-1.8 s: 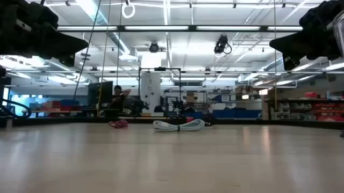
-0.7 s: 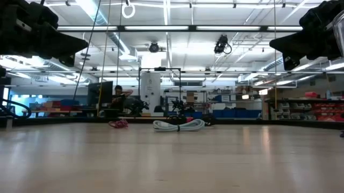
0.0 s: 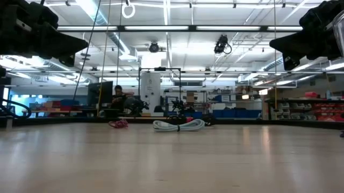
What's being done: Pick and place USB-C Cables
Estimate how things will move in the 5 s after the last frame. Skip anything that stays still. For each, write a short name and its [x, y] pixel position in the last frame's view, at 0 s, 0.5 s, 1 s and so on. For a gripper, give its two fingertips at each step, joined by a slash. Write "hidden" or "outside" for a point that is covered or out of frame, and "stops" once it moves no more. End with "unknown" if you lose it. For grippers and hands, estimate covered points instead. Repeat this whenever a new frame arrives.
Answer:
robot's left gripper: [87, 45]/[85, 43] [87, 45]/[85, 43] [87, 45]/[85, 43] [87, 45]/[85, 43] [87, 45]/[85, 43] [89, 35]/[87, 33] [85, 32]/[83, 28] [80, 3]/outside outside [114, 14]/[115, 14] [131, 28]/[132, 28]
robot's right gripper: [271, 43]/[270, 44] [271, 43]/[270, 44] [271, 43]/[270, 44] [271, 43]/[270, 44] [271, 43]/[270, 44] [271, 43]/[270, 44] [267, 38]/[267, 39] [273, 25]/[273, 25] outside [203, 40]/[204, 41] [188, 54]/[190, 54]

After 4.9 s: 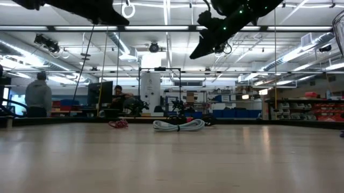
pink coiled cable: [119, 124] [119, 124] [119, 124] [119, 124] [119, 124] [130, 114] [157, 88] [195, 33] [220, 5] [229, 4] [229, 6]
robot's left gripper: [130, 22]/[131, 23] [126, 64]/[125, 67] [116, 96]/[104, 100] [132, 101]/[120, 105] [129, 116]/[115, 118] [119, 127]/[114, 127] [156, 91]/[156, 91] [200, 32]/[200, 31] outside outside outside
robot's right gripper: [190, 56]/[192, 56] [186, 49]/[188, 49] [189, 35]/[191, 35] [185, 23]/[186, 24] [190, 32]/[190, 33] [194, 40]/[194, 40] [204, 36]/[205, 37] [243, 51]/[245, 49] [240, 15]/[239, 19] outside outside

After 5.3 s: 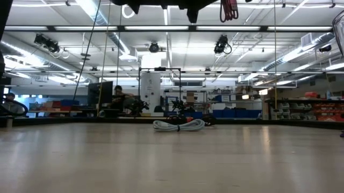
pink coiled cable: [230, 8] [238, 11] [247, 14] hidden [339, 21] hidden hidden hidden hidden hidden hidden
white coiled cable: [179, 125] [179, 125] [179, 125] [179, 125] [179, 125] [179, 125] [179, 125] [179, 125] [179, 125] [182, 125] [216, 93]
metal wire basket: [339, 33] [339, 33] [339, 33] [339, 33] [341, 41] stops
robot's left gripper: outside outside [224, 8]/[224, 1] [188, 66]/[187, 64] [187, 68]/[186, 66] [187, 68]/[186, 66] [184, 79]/[184, 77] [177, 103]/[176, 102] [171, 120]/[169, 120] [170, 129]/[169, 130] [199, 102]/[199, 102]
robot's right gripper: outside outside outside outside outside outside outside outside outside outside/[330, 14] [328, 16]/[316, 29]

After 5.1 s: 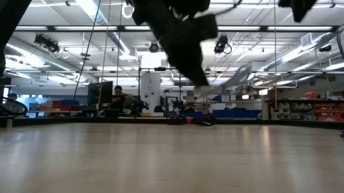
white coiled cable: [224, 85] [263, 16] [264, 17] [266, 21] [272, 28] [277, 34] hidden hidden hidden hidden hidden
robot's left gripper: [211, 88]/[211, 88] [248, 25]/[248, 24] [248, 26]/[248, 25] [248, 26]/[248, 25] [251, 21]/[252, 20] [237, 37]/[239, 35] [214, 55]/[217, 57] [211, 58]/[214, 59] [209, 59]/[212, 61] [211, 64]/[212, 64] [188, 96]/[187, 96]
robot's right gripper: [313, 8]/[303, 20] outside outside outside/[280, 3] [282, 24]/[274, 32] [289, 30]/[289, 30] outside outside outside outside/[343, 69] [332, 72]/[321, 73]

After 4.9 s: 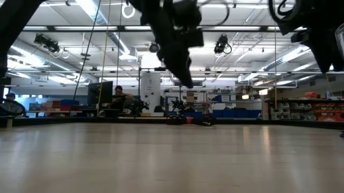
dark purple coiled cable: [342, 134] [342, 134] [342, 134] [342, 134] [341, 133] [340, 132] [329, 131] [318, 129] [312, 128] [311, 124] [307, 105]
robot's left gripper: [192, 88]/[190, 88] [183, 101]/[182, 101] [182, 101]/[181, 102] [184, 101]/[183, 101] [182, 102]/[180, 102] [182, 102]/[180, 102] [178, 104]/[176, 103] stops
robot's right gripper: [341, 71]/[328, 72] [332, 81]/[325, 83] outside outside outside outside outside [312, 102]/[312, 102] [315, 100]/[313, 99] [321, 132]/[321, 129] [313, 115]/[313, 114]

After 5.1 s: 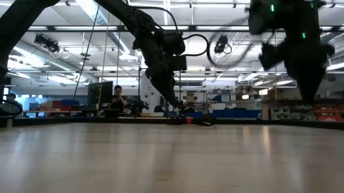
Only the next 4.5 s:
dark purple coiled cable: [306, 102] [313, 33] hidden hidden hidden hidden hidden hidden hidden hidden
robot's left gripper: [175, 105]/[174, 104] [175, 105]/[174, 104] [179, 103]/[178, 103] [179, 103]/[178, 103] [183, 100]/[181, 102] [186, 89]/[184, 91] [167, 99]/[165, 100] [174, 110]/[173, 112] [171, 117]/[170, 119] [164, 118]/[163, 119]
robot's right gripper: [311, 105]/[310, 105] outside outside outside outside outside outside/[343, 48] outside/[343, 48] outside outside

